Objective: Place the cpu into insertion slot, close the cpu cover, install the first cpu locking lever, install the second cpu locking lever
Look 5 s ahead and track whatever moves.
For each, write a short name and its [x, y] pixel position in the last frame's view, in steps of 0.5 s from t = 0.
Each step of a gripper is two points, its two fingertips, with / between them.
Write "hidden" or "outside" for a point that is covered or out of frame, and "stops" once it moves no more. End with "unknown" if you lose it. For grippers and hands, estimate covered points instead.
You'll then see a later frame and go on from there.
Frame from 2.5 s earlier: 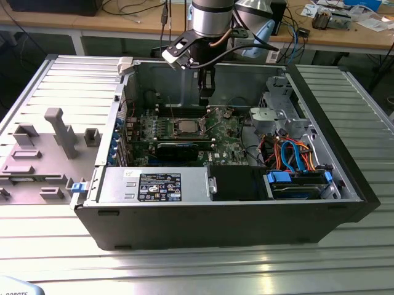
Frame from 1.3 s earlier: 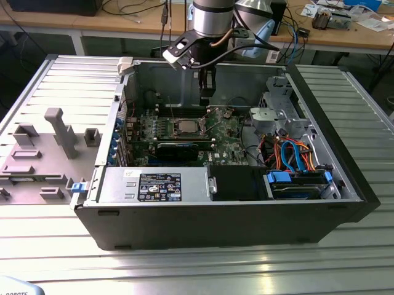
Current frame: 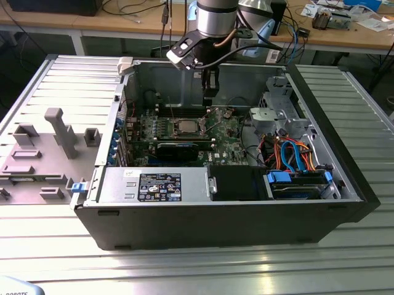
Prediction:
gripper: [207, 106]/[207, 106] [207, 106]/[207, 106] [212, 107]/[212, 107] [217, 109]/[217, 109] [219, 110]/[219, 110] [219, 110]/[219, 110] [221, 110]/[221, 110] [229, 111]/[229, 111] [229, 115]/[229, 115] [227, 118]/[227, 117] [223, 118]/[223, 117]

